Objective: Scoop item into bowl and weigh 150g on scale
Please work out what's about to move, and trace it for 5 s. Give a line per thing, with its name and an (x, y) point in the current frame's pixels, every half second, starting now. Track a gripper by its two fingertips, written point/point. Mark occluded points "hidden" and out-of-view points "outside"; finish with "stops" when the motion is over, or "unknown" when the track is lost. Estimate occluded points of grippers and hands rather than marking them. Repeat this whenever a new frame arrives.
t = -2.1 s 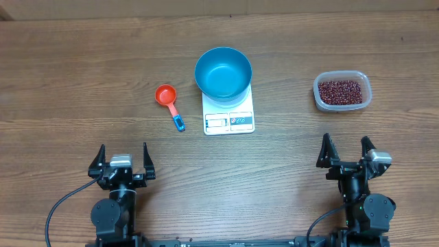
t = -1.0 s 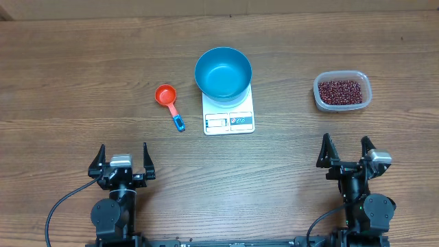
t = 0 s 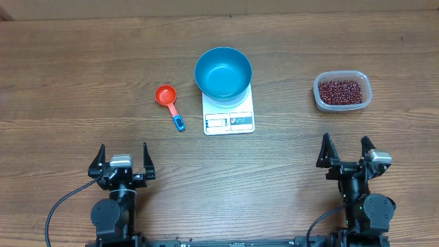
robot's left gripper: (105, 146)/(144, 144) (106, 147)/(144, 145) (103, 140)/(141, 138) (97, 117)/(137, 116) (92, 88)/(133, 91) (101, 80)/(139, 83) (115, 88)/(148, 90) (137, 92)/(168, 96) (141, 97)/(170, 99) (139, 97)/(168, 98) (139, 96)/(168, 97)

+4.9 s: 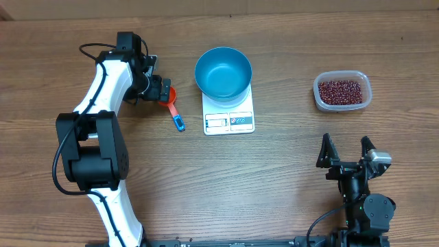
red measuring scoop with blue handle: (169, 105) (169, 105) (169, 105) (169, 105) (169, 105) (169, 105) (166, 107) (167, 104) (164, 90) (162, 83) (161, 81)
robot's left gripper: (139, 95)/(168, 97) (139, 96)/(168, 97) (139, 99)/(167, 100) (138, 98)/(167, 99) (139, 98)/(166, 99) (148, 97)/(157, 97) (152, 97)/(152, 97) (155, 97)/(155, 97) (148, 79)/(148, 79) (144, 74)/(144, 74) (140, 79)/(141, 79)

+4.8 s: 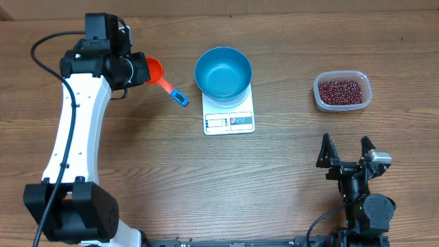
red measuring scoop with blue handle: (161, 79) (161, 84) (165, 89) (168, 93) stops
robot's left gripper: (141, 74)/(142, 74) (139, 88)/(139, 88) (141, 97)/(141, 97) (145, 98)/(145, 98) stops
robot's right gripper: (327, 136)/(362, 138) (327, 136)/(361, 138) (327, 136)/(362, 138) (327, 136)/(361, 138) (327, 136)/(362, 138) (326, 136)/(361, 138) (326, 135)/(356, 137) (330, 132)/(361, 136) (322, 115)/(351, 120) (311, 111)/(335, 116) (309, 109)/(330, 118)

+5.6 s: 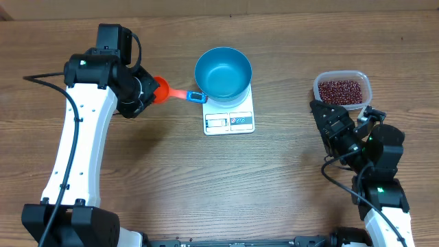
red measuring scoop with blue handle: (173, 93) (208, 92) (240, 97) (258, 102) (267, 105) (269, 102) (271, 101) (272, 99) (278, 102) stops
robot's left gripper: (152, 100)/(152, 100) (184, 97)/(184, 97) (217, 99)/(217, 99) (235, 100)/(235, 100) (244, 104)/(244, 104) (245, 105)/(245, 105) (248, 104)/(248, 104) (248, 104)/(248, 104) (255, 107)/(255, 107) stops
robot's right gripper: (312, 103)/(318, 124) (299, 98)/(302, 115) (292, 103)/(295, 111) (279, 115)/(283, 114) (277, 117)/(281, 113) (279, 110)/(284, 109) (282, 105)/(286, 105) stops

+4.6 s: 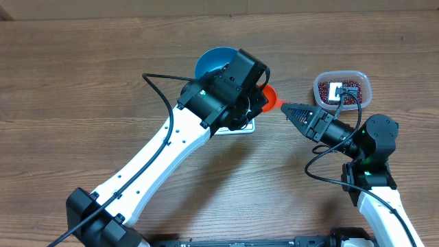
red measuring scoop with blue handle: (280, 102) (281, 102) (280, 103) (279, 104) (279, 105) (296, 112) (298, 114) (314, 115) (330, 115) (337, 118) (342, 122)
robot's left gripper: (256, 106)/(256, 106) (256, 106)/(256, 106) (255, 108)/(255, 107) (254, 109)/(256, 107) (239, 121)/(268, 97) (234, 119)/(269, 104) (226, 118)/(262, 115) (223, 116)/(260, 120) (226, 114)/(253, 119) (237, 114)/(237, 114) (233, 111)/(233, 111)
robot's right gripper: (283, 106)/(284, 106) (283, 106)/(284, 106) (283, 106)/(283, 106) (283, 106)/(283, 106) (283, 108)/(283, 108) (300, 114)/(300, 114) (303, 117)/(303, 117) (311, 115)/(311, 115) (333, 113)/(333, 113) (339, 122)/(339, 122) (340, 121)/(340, 121)

